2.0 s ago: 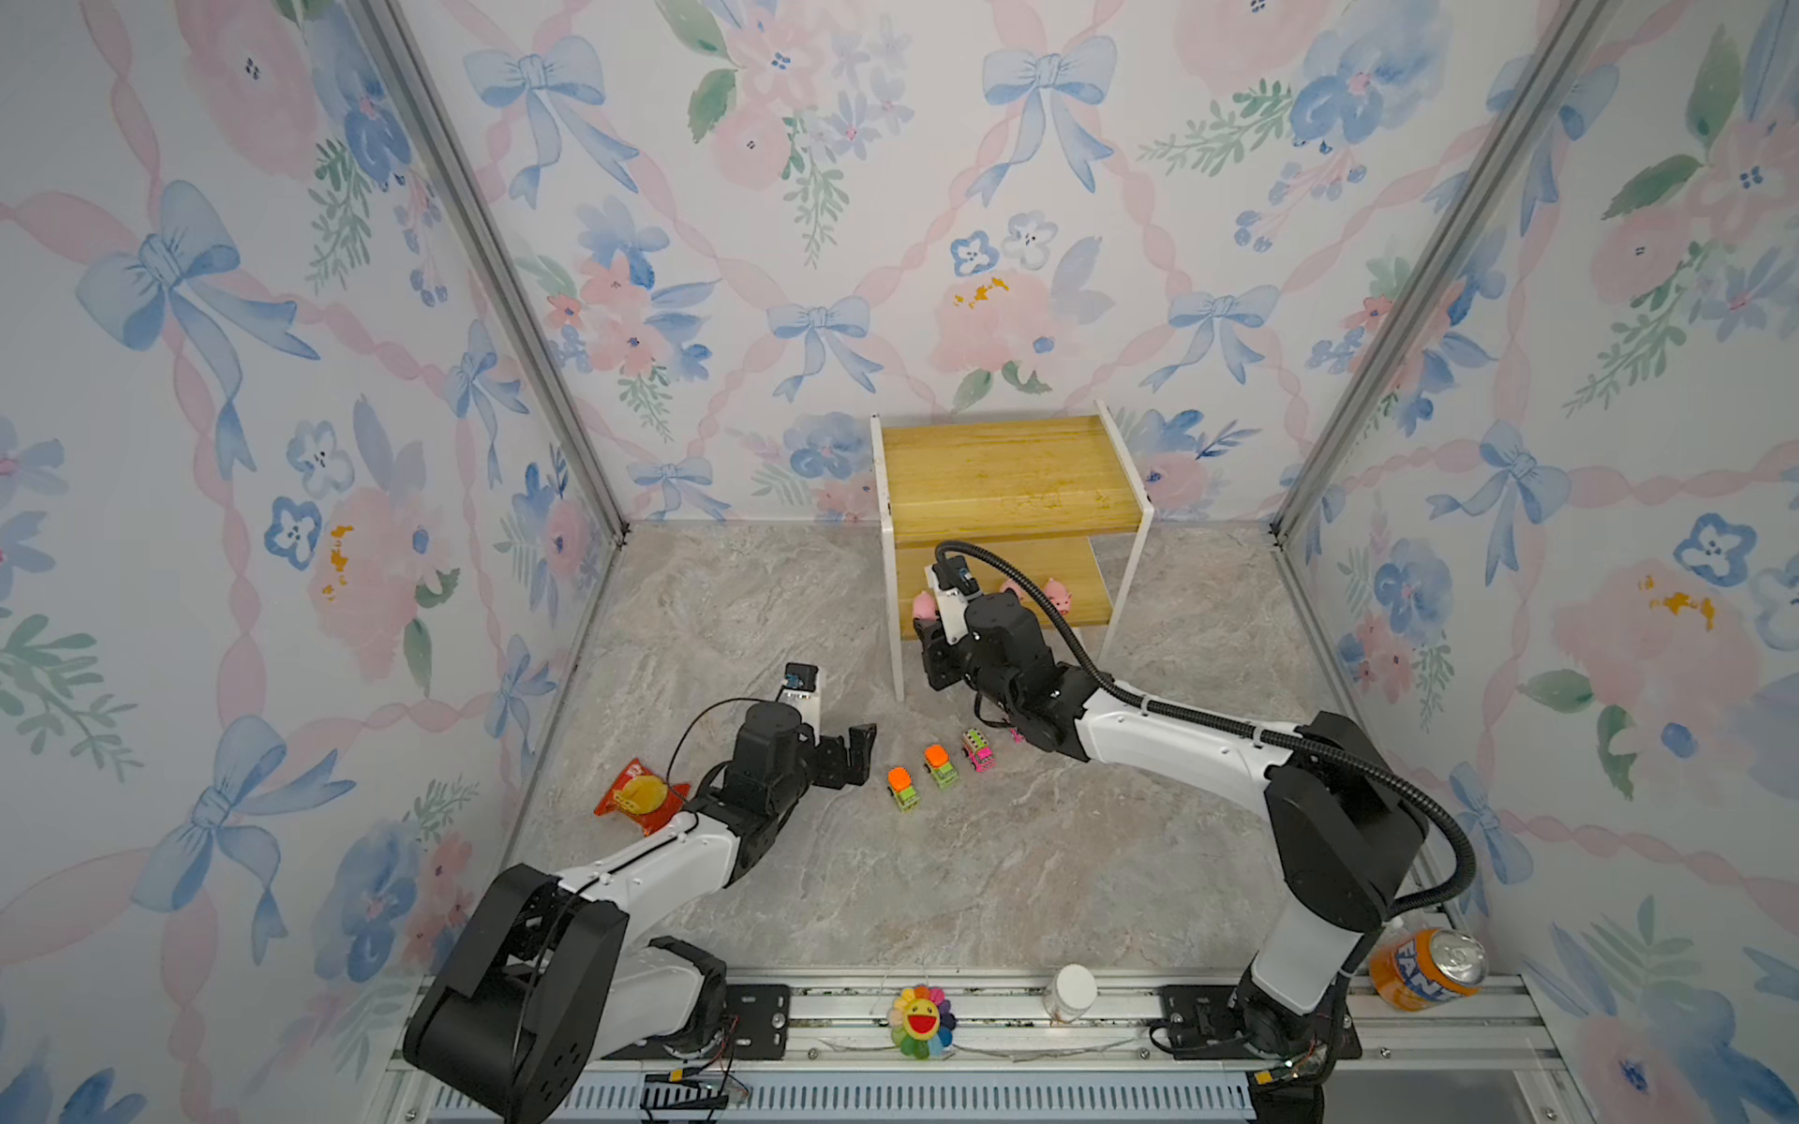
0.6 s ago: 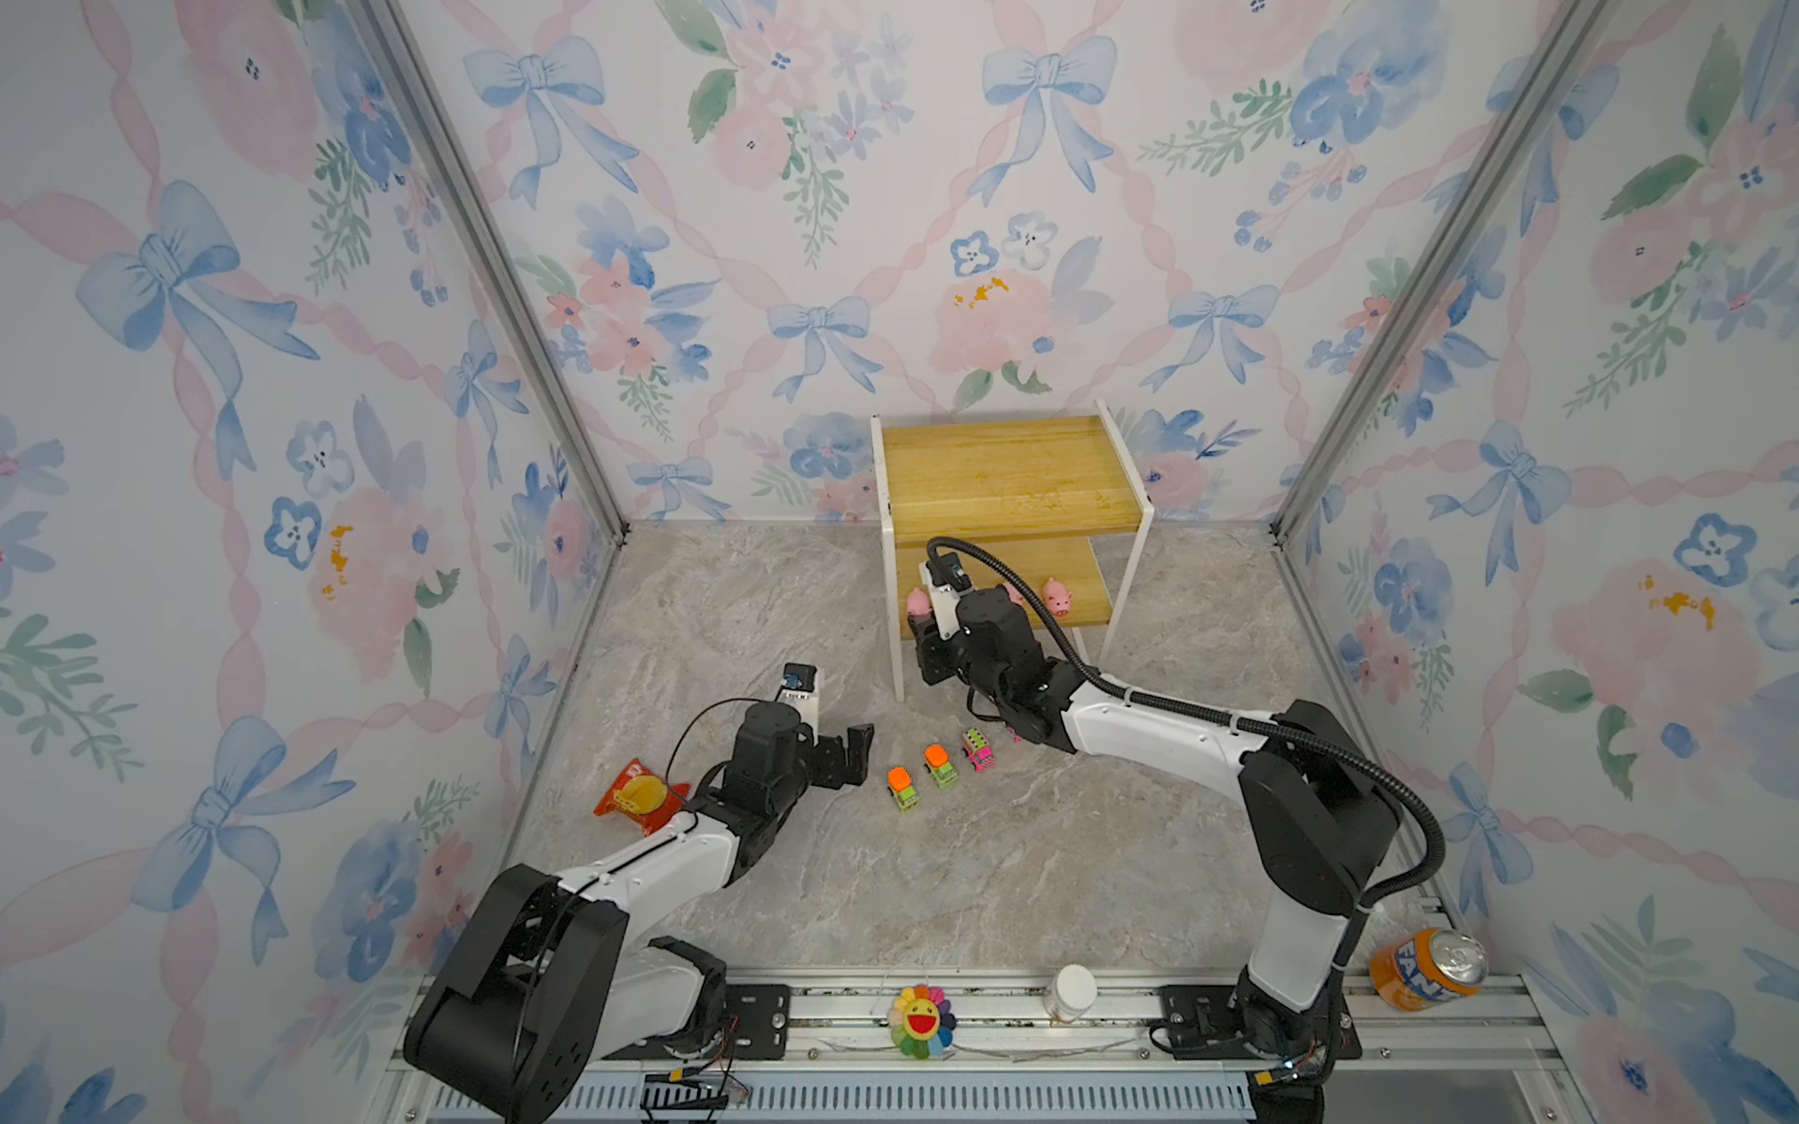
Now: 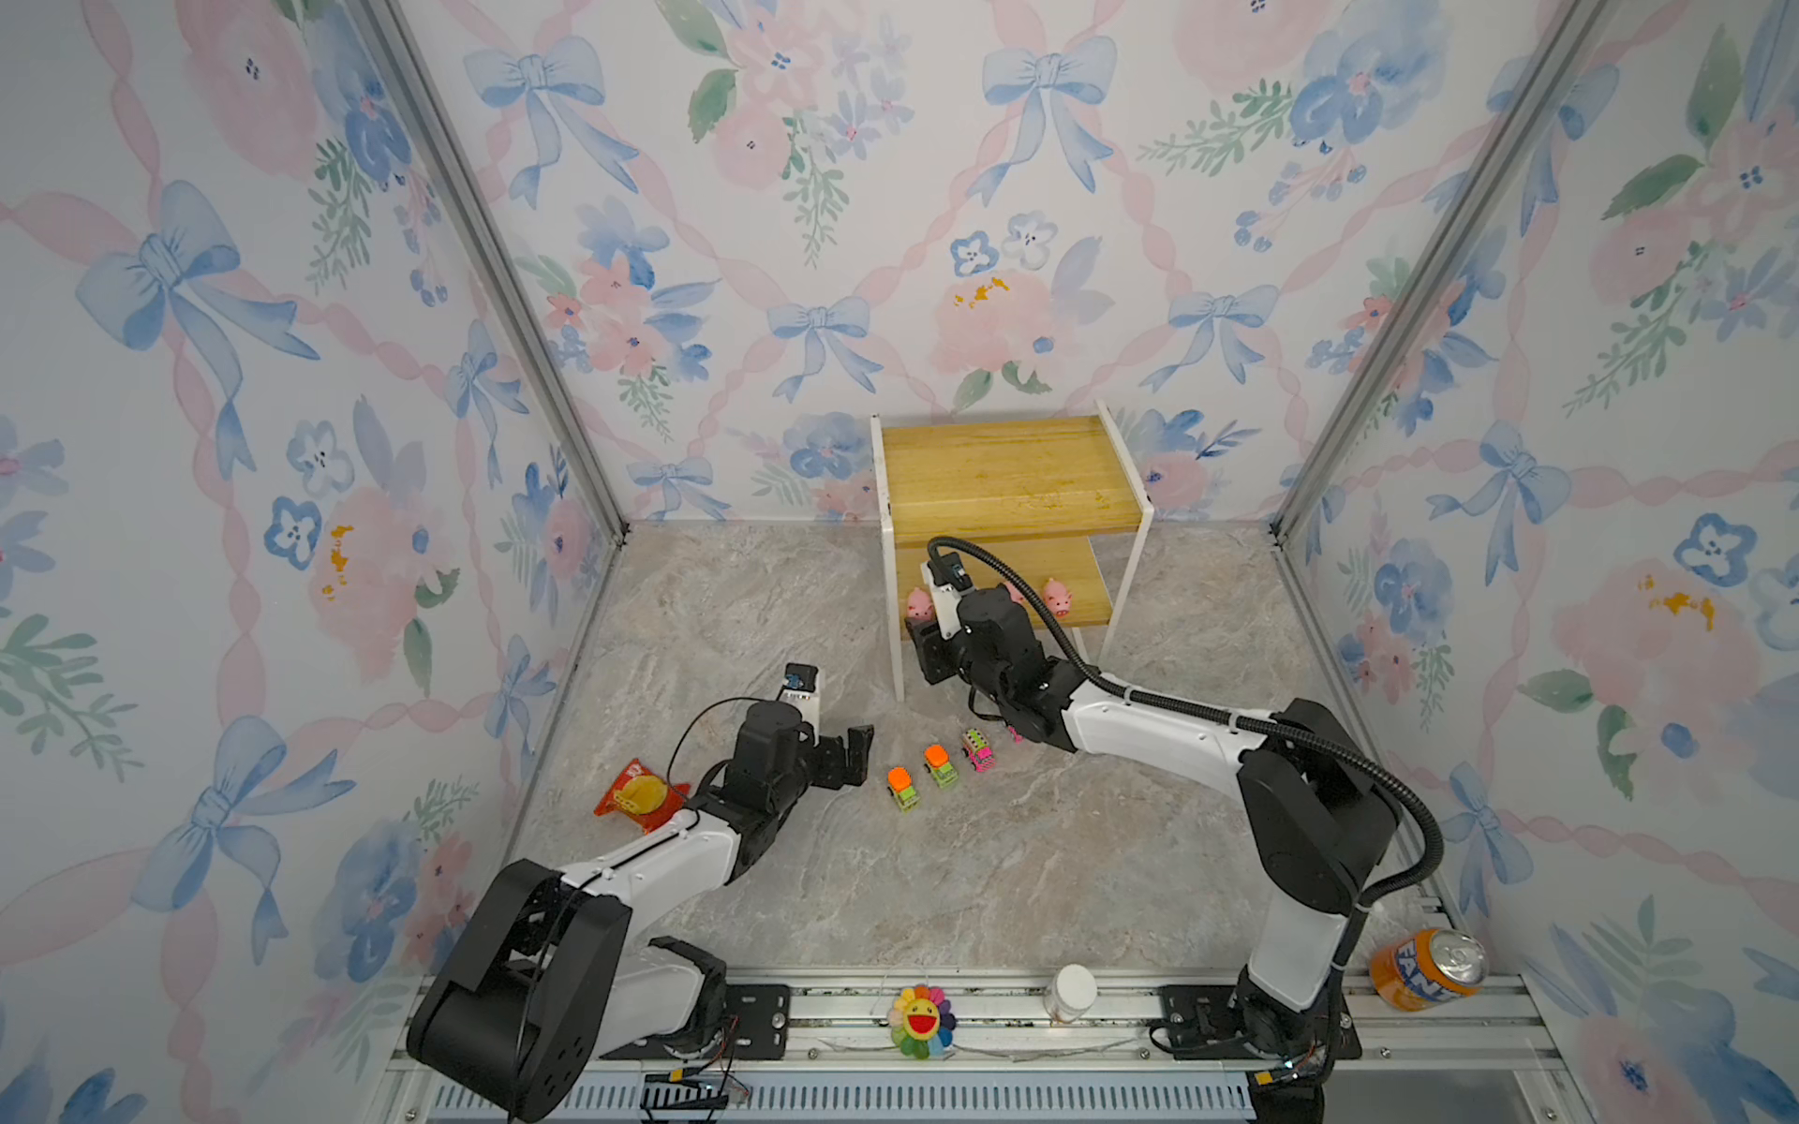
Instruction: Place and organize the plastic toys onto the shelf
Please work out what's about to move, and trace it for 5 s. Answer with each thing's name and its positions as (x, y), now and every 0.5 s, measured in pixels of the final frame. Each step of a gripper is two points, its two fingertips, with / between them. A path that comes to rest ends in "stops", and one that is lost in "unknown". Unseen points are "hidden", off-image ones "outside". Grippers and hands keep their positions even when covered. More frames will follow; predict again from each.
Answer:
pink and blue toy truck: hidden (1018, 717) (1018, 717) (1018, 717) (1018, 717) (1018, 717) (1025, 693) (1061, 577) (1097, 462) (1101, 453) (1096, 472)
right gripper: (905, 624)/(942, 610) (925, 644)/(960, 626) (1023, 737)/(1052, 717) (1033, 749)/(1058, 728) (1017, 736)/(1041, 714) (1004, 724)/(1030, 706) (1014, 699)/(1034, 686) (1051, 584)/(1072, 573) (1089, 470)/(1111, 461) (1091, 461)/(1114, 452) (1085, 478)/(1107, 469)

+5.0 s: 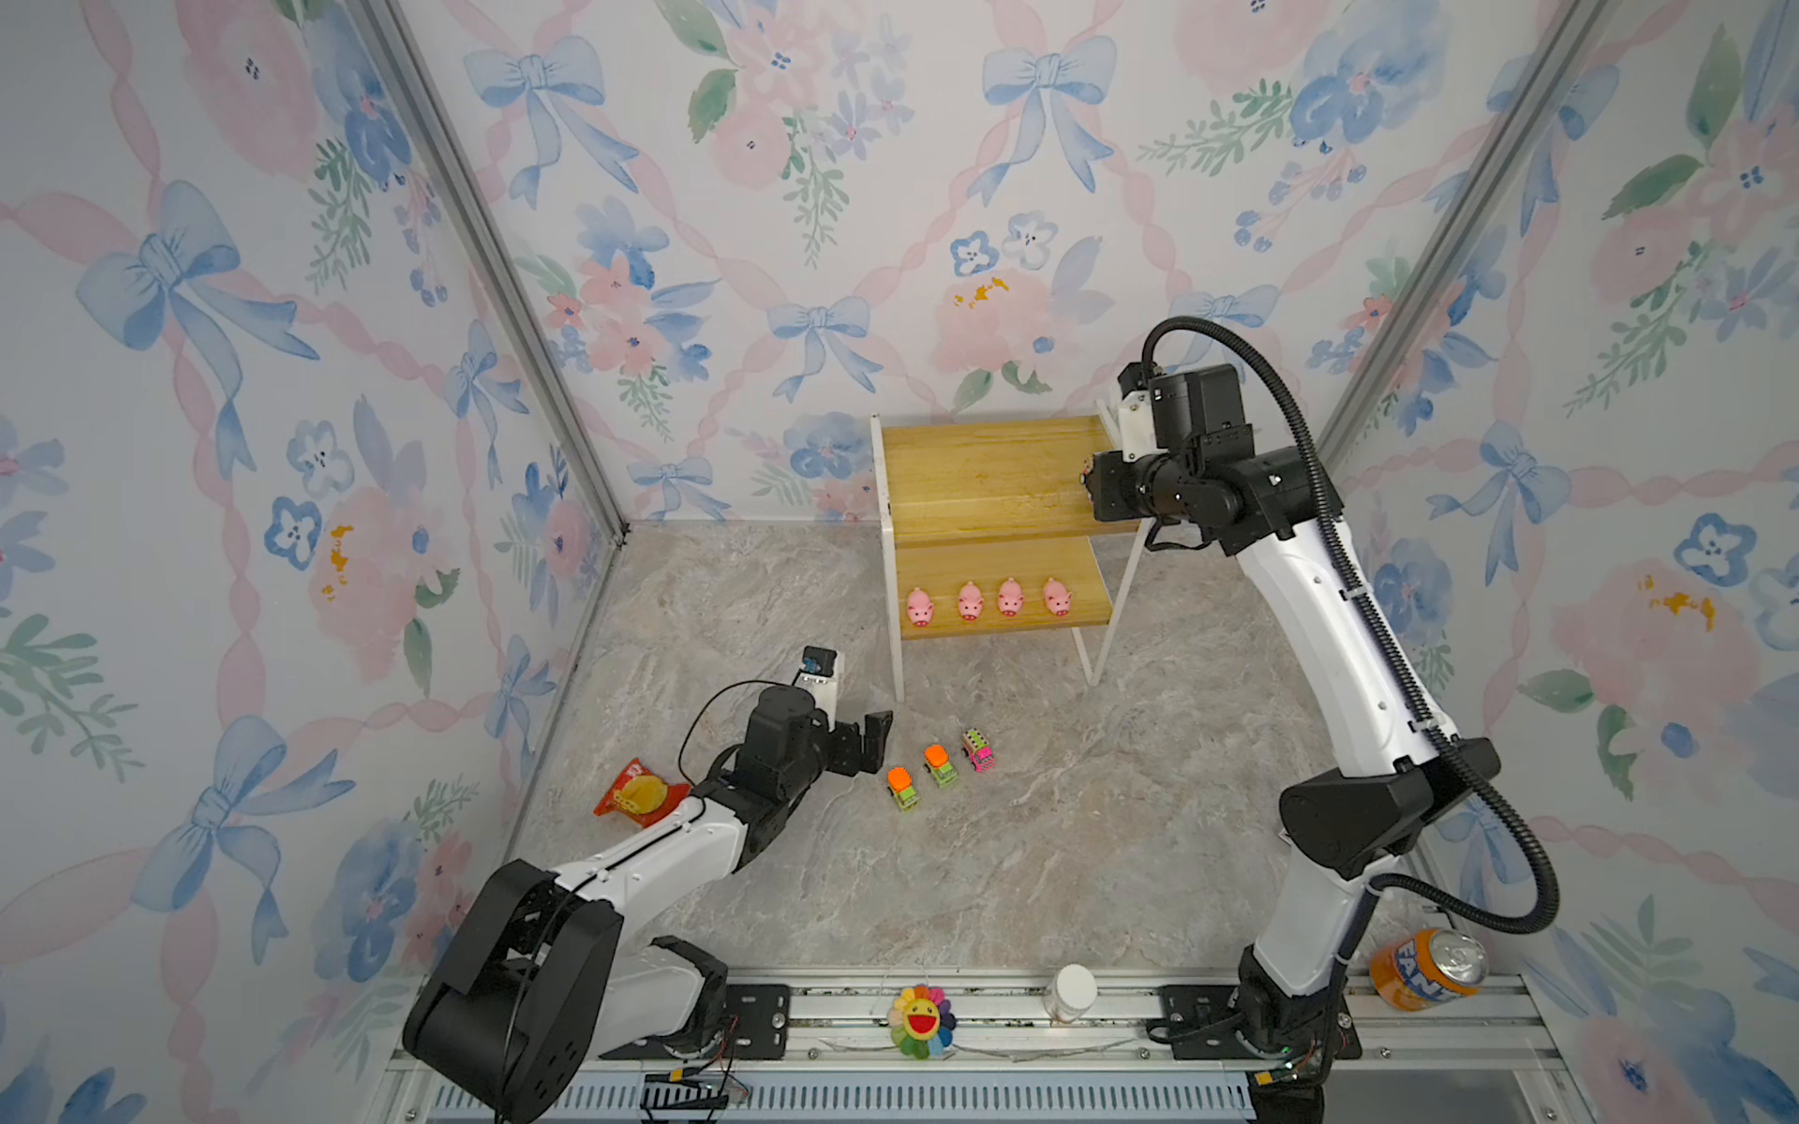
pink and green toy truck: (975, 747) (975, 747) (975, 747) (975, 747) (975, 747) (975, 747) (975, 747) (975, 747) hidden (973, 709) (998, 593)
right gripper: (1085, 478)/(1107, 469) (1075, 483)/(1105, 472) (1057, 590)/(1089, 574) (1036, 724)/(1067, 702) (996, 757)/(1029, 735) (959, 764)/(992, 741) (959, 757)/(991, 738) (961, 749)/(986, 736) (962, 744)/(984, 732) (961, 719)/(984, 704) (982, 607)/(1011, 592)

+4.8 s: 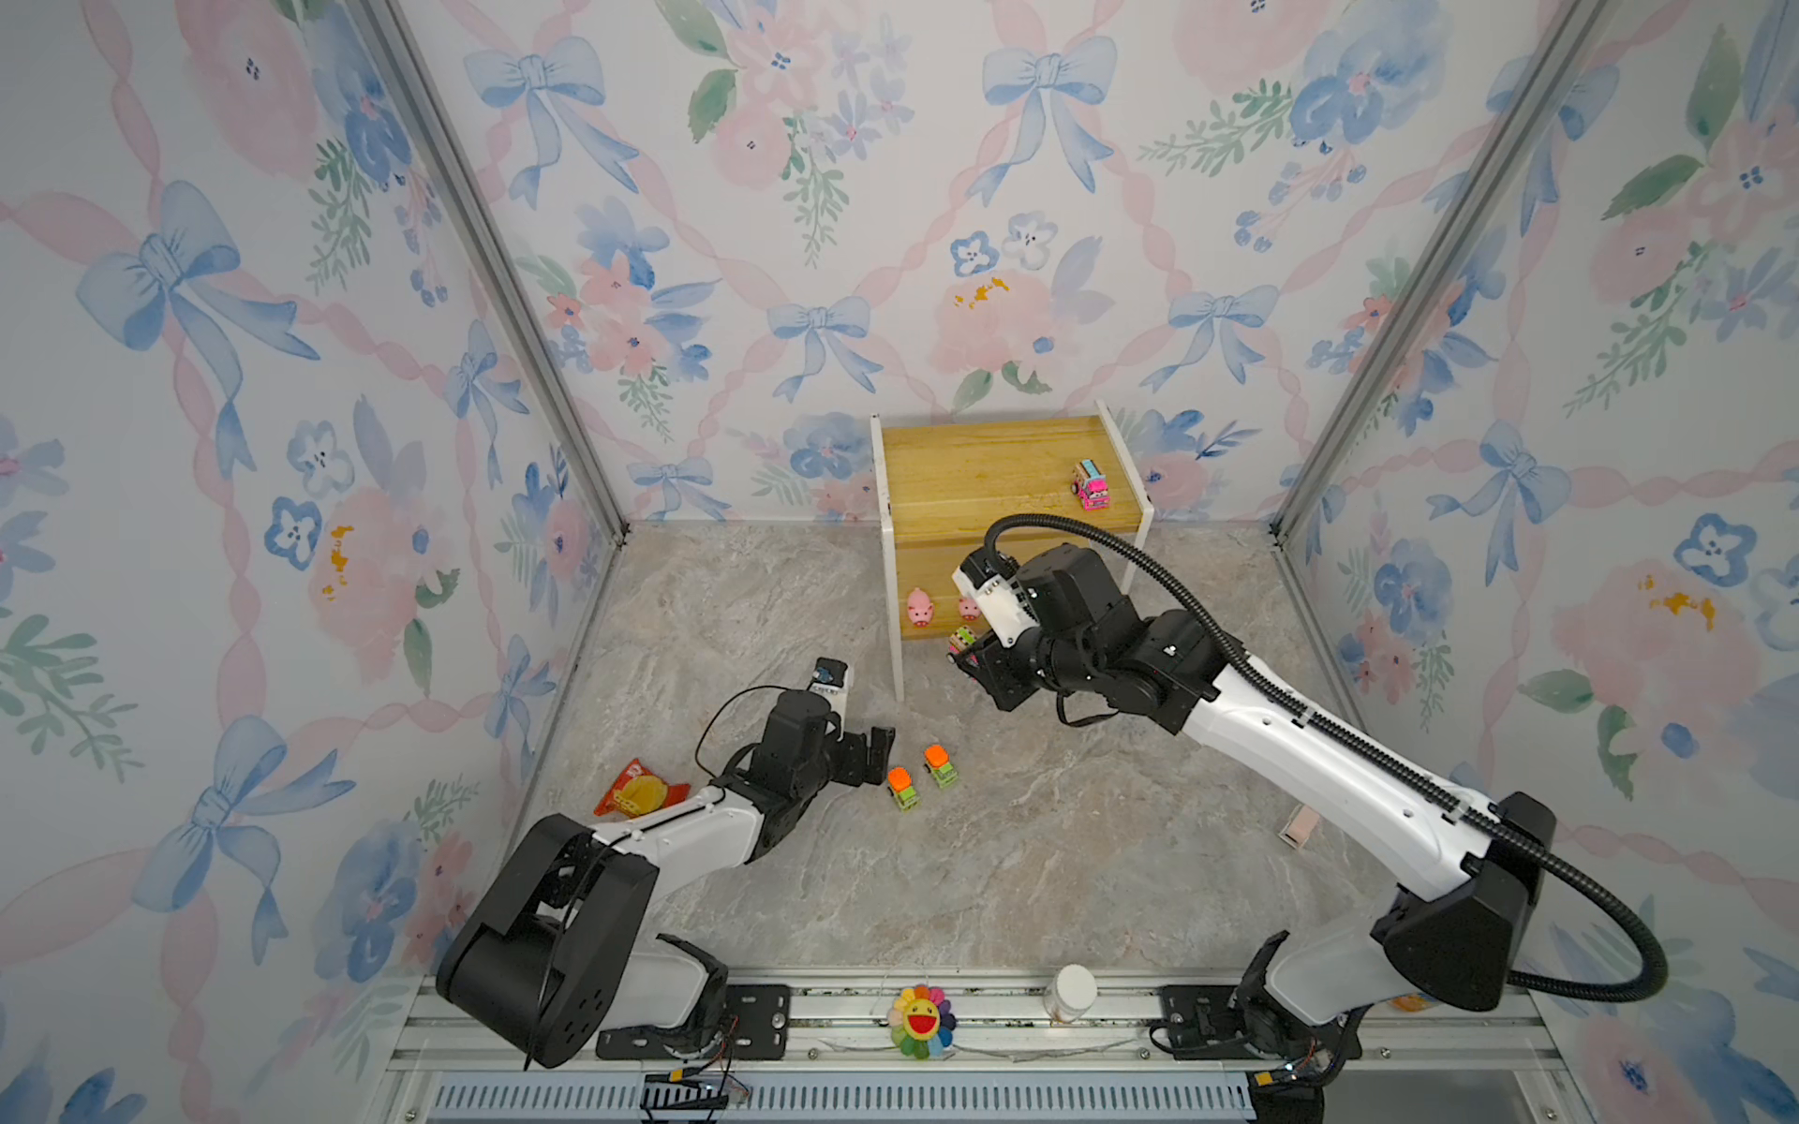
pink and green toy truck: (967, 643) (1046, 517) (1032, 469) (1040, 471) hidden hidden hidden hidden hidden (1043, 483) (1043, 483)
right gripper: (953, 658)/(978, 641) (1026, 531)/(1060, 520) (1015, 478)/(1046, 469) (1025, 478)/(1054, 469) (1029, 478)/(1057, 469) (1023, 483)/(1054, 475) (1022, 483)/(1057, 475) (1020, 483)/(1060, 475) (1020, 481)/(1062, 472) (1037, 554)/(1077, 540) (990, 741)/(1024, 721)

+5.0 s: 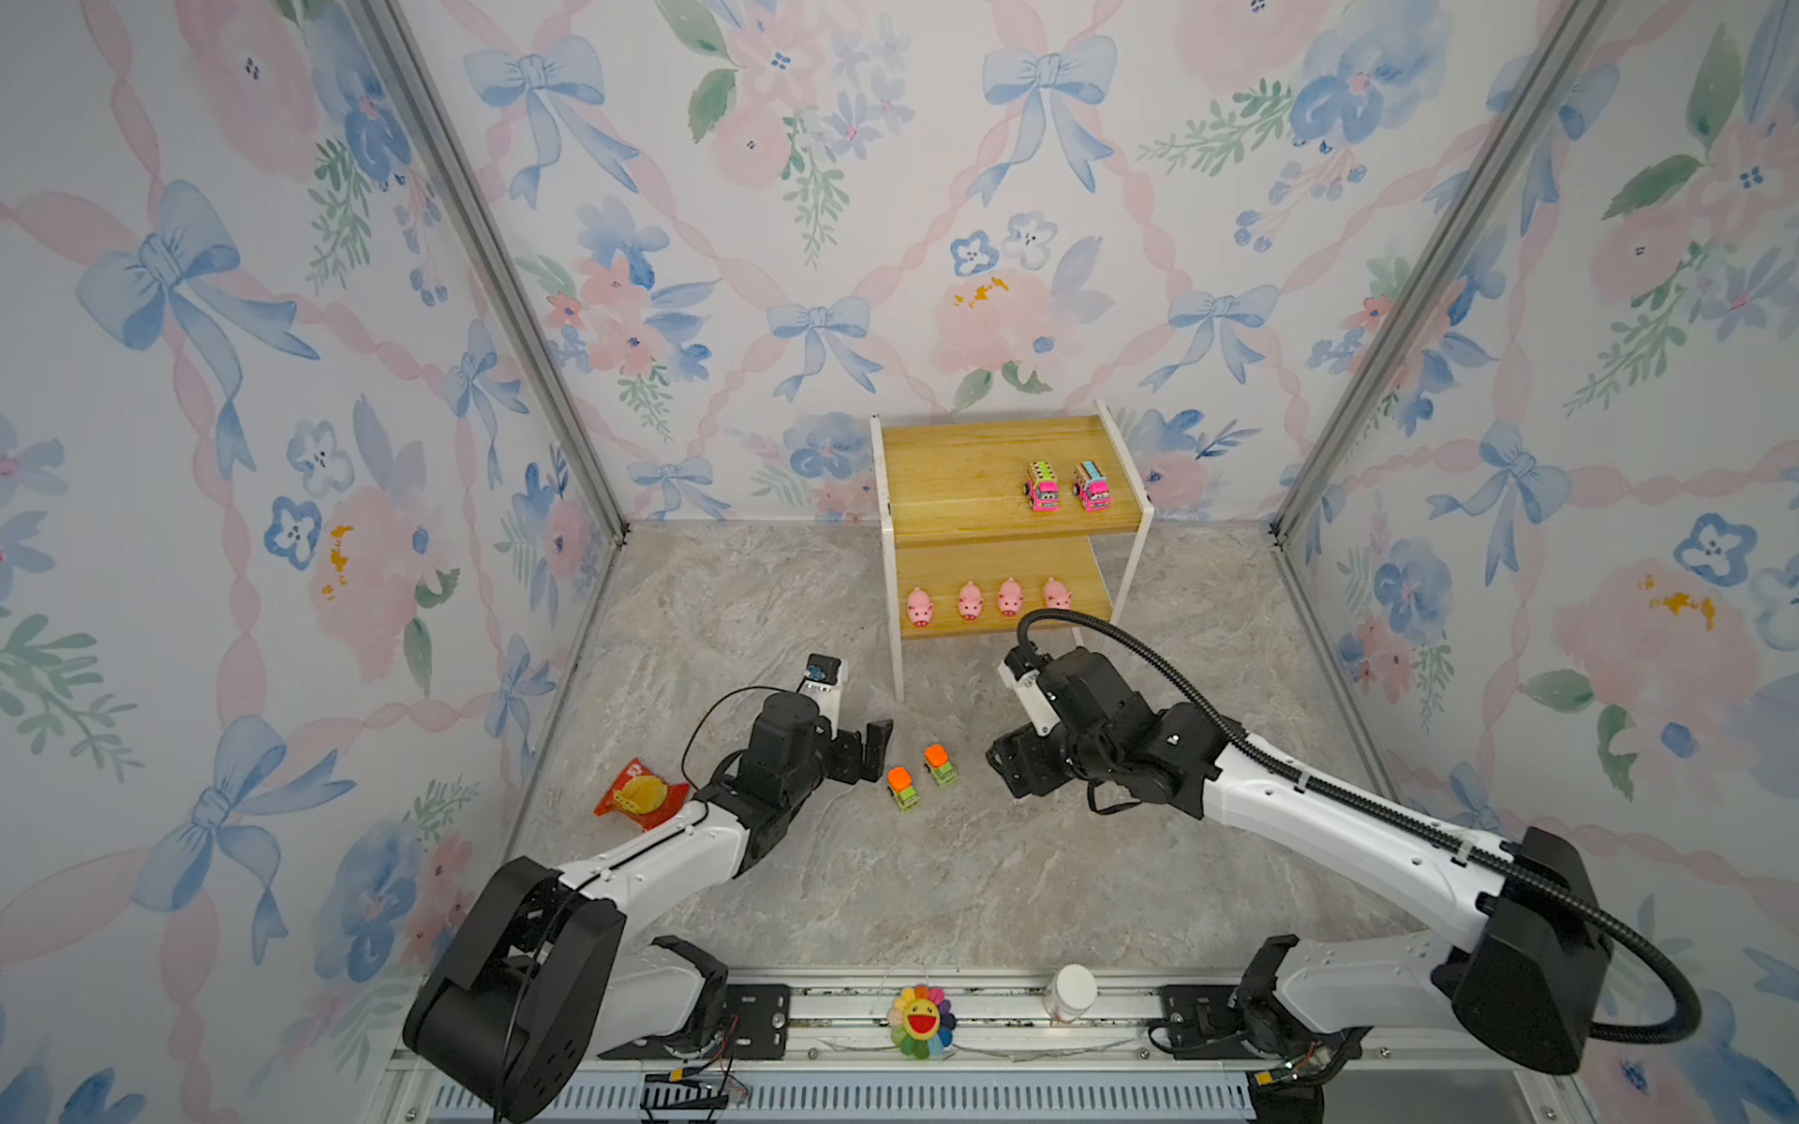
orange and green toy dump truck: (939, 762) (939, 762) hidden hidden hidden (936, 761) (941, 758) (946, 755) (961, 709) (1003, 542) (1006, 472)
right gripper: (987, 753)/(1020, 733) (930, 781)/(959, 759) (923, 772)/(954, 754) (920, 769)/(951, 751) (920, 768)/(949, 751) (922, 770)/(948, 753) (929, 768)/(954, 750) (936, 766)/(960, 747) (951, 721)/(976, 702) (987, 558)/(1020, 544) (992, 486)/(1023, 475)

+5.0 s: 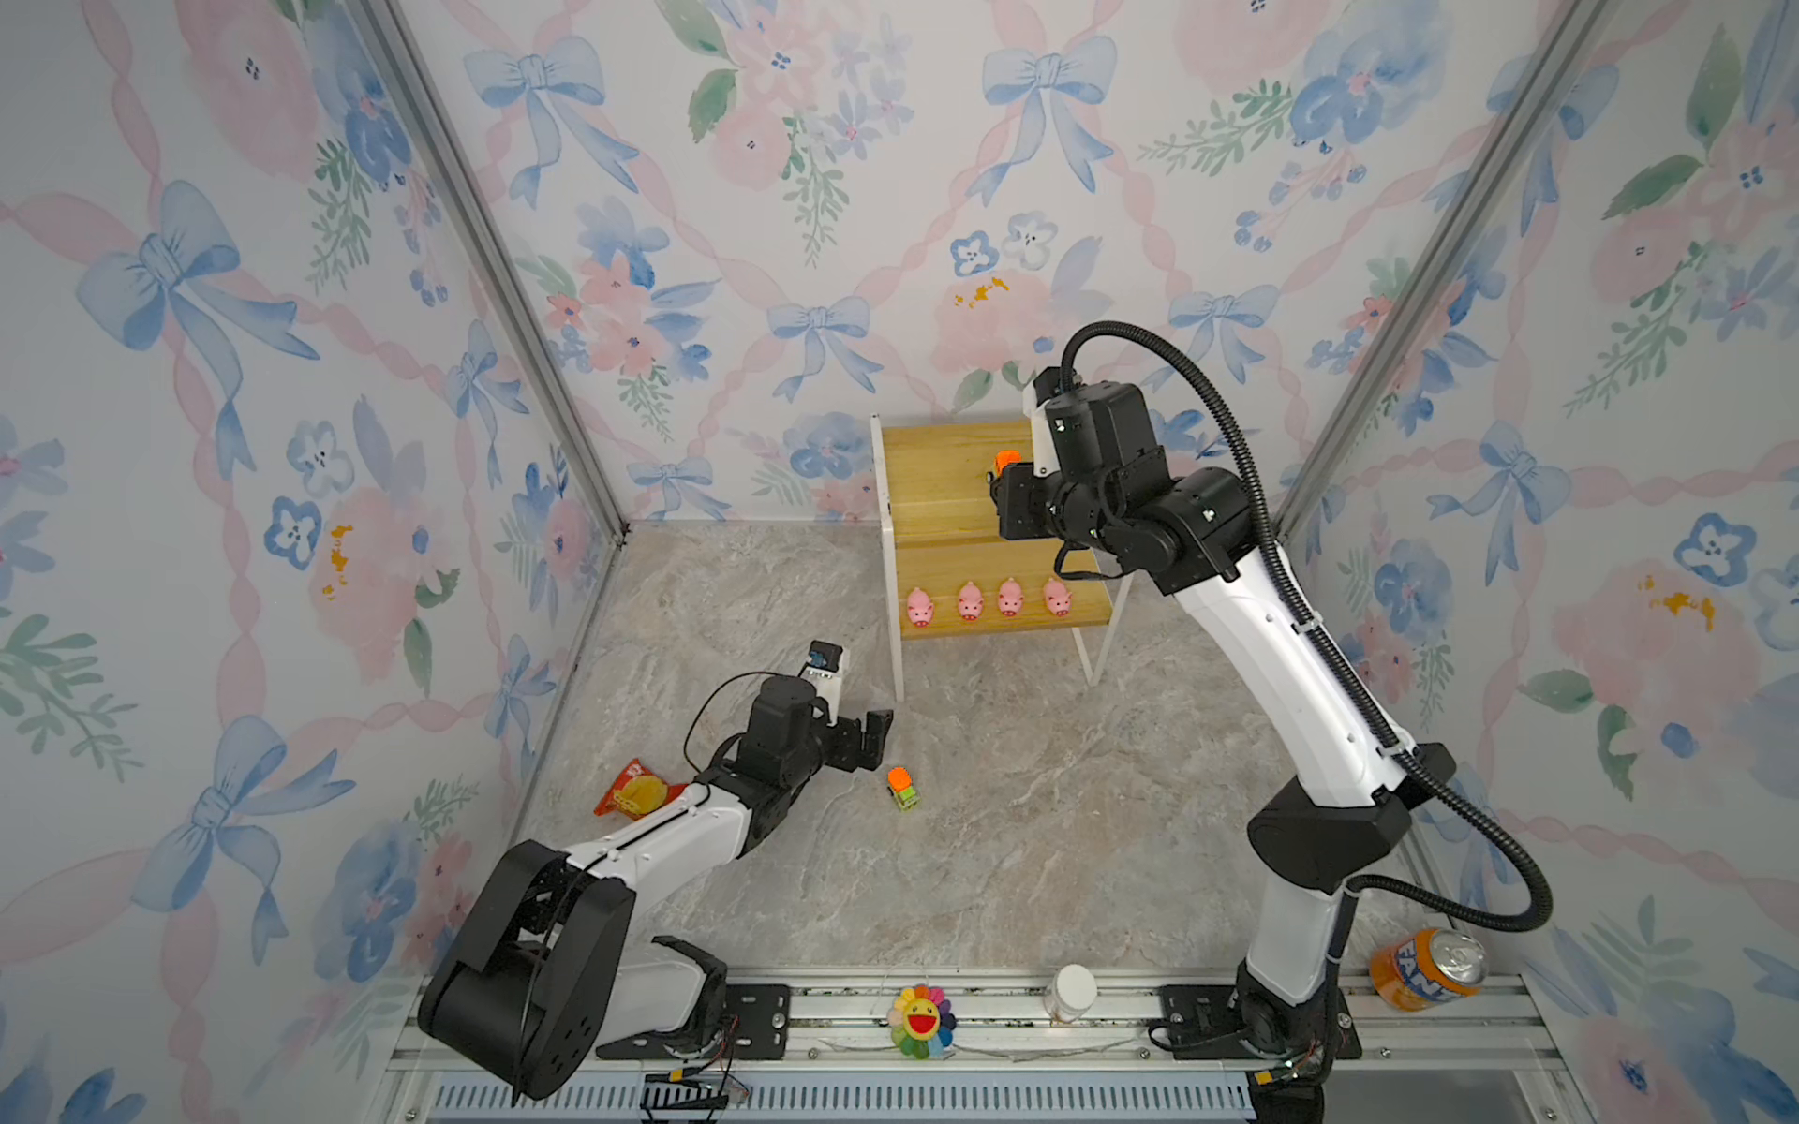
right gripper: (992, 486)/(1023, 475) (992, 481)/(1023, 472) (987, 486)/(1015, 478) (980, 489)/(1008, 481) (972, 489)/(1001, 481) (970, 492)/(1001, 481) (964, 494)/(1003, 483) (964, 497)/(1003, 486) (978, 492)/(1018, 478) (987, 683)/(1023, 663) (928, 776)/(961, 756)

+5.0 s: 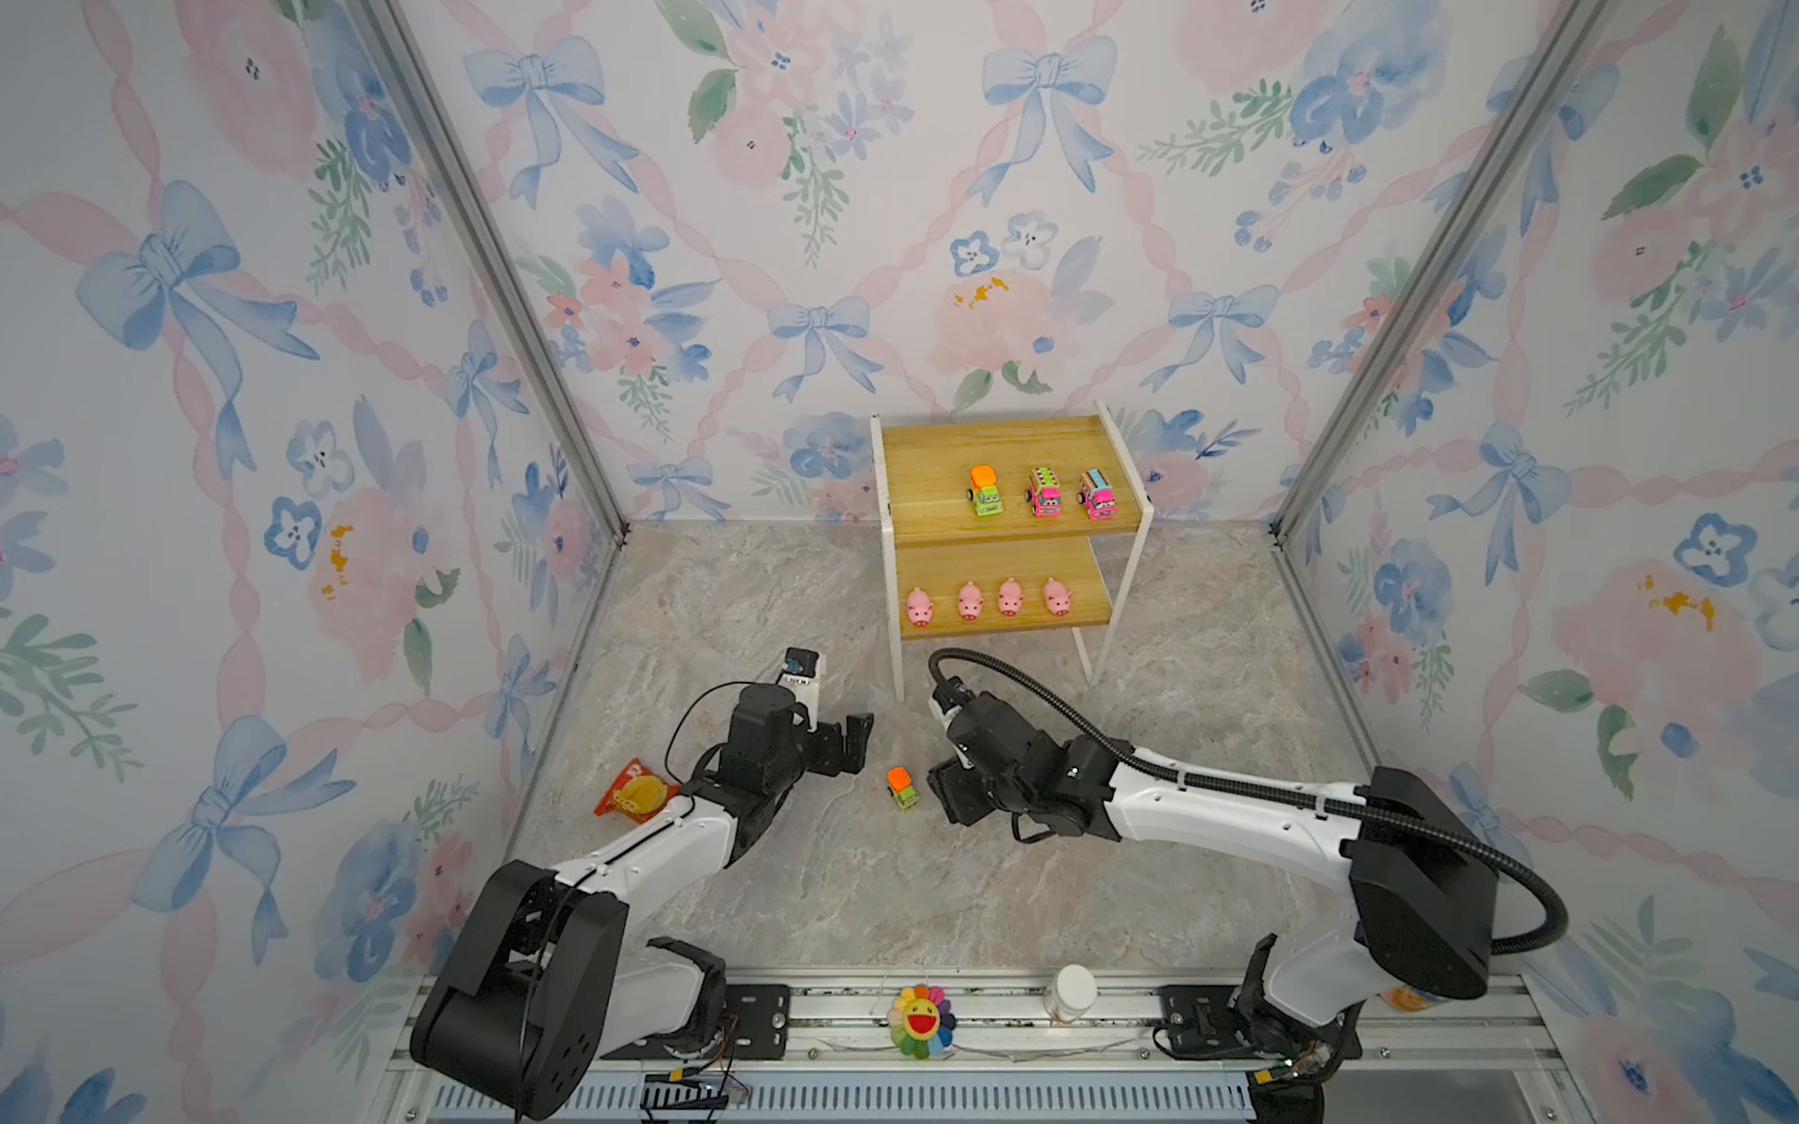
orange and green toy mixer truck: (902, 787) (902, 787) (899, 786) (897, 784) (891, 781) (883, 728) (910, 591) (929, 470) stops
right gripper: (928, 776)/(961, 756) (895, 792)/(926, 770) (883, 795)/(915, 773) (885, 792)/(908, 776) (880, 790)/(902, 773) (874, 739)/(897, 719) (901, 608)/(930, 592) (920, 490)/(950, 476) stops

